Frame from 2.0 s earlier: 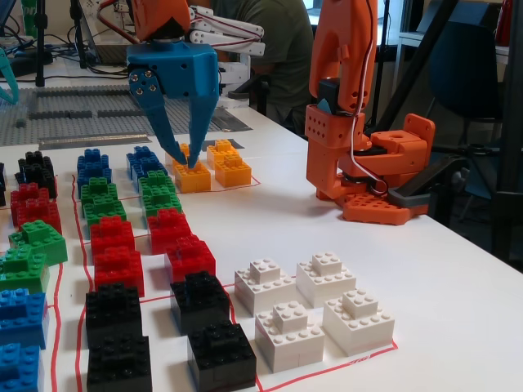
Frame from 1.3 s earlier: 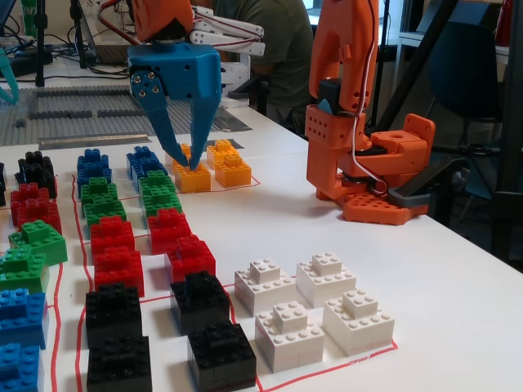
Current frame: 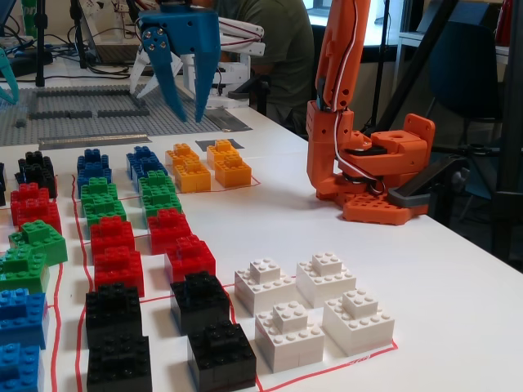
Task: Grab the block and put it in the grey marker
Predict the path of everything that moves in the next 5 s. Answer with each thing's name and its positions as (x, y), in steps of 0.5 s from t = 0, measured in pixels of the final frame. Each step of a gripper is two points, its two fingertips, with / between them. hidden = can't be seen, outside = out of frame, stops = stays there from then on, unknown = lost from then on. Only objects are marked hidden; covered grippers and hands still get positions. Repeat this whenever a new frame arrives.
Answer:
green toy block: (157, 188) (157, 188) (157, 188) (157, 188) (160, 187) (167, 187) (170, 185) (155, 173) (136, 137) (152, 98) (180, 106)
gripper: (194, 127)/(188, 127) (195, 135)/(156, 138) (184, 160)/(145, 164) (186, 179)/(149, 184) (188, 187)/(153, 191) (190, 193)/(163, 197) (190, 193)/(168, 196) (173, 182)/(150, 183) (155, 152)/(130, 152) (168, 113)/(147, 111) (207, 98)/(189, 96)

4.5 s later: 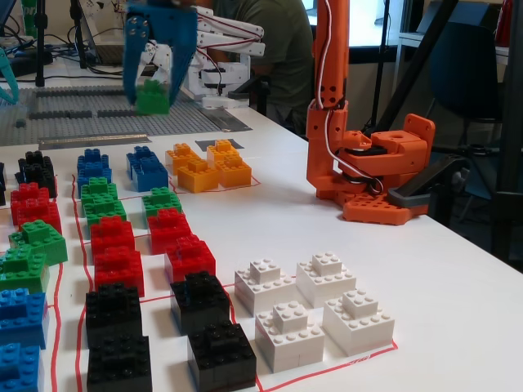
green toy block: (152, 98) (180, 106) (208, 114) (215, 125) (219, 133) stops
gripper: (168, 113)/(147, 111) (207, 98)/(189, 96) (223, 116)/(207, 115) (227, 134)/(211, 135) (230, 138)/(212, 139) (235, 137)/(200, 137) (223, 118)/(204, 118) (180, 96)/(179, 96) (172, 132)/(172, 132) (166, 133)/(166, 133) (178, 149)/(178, 149)

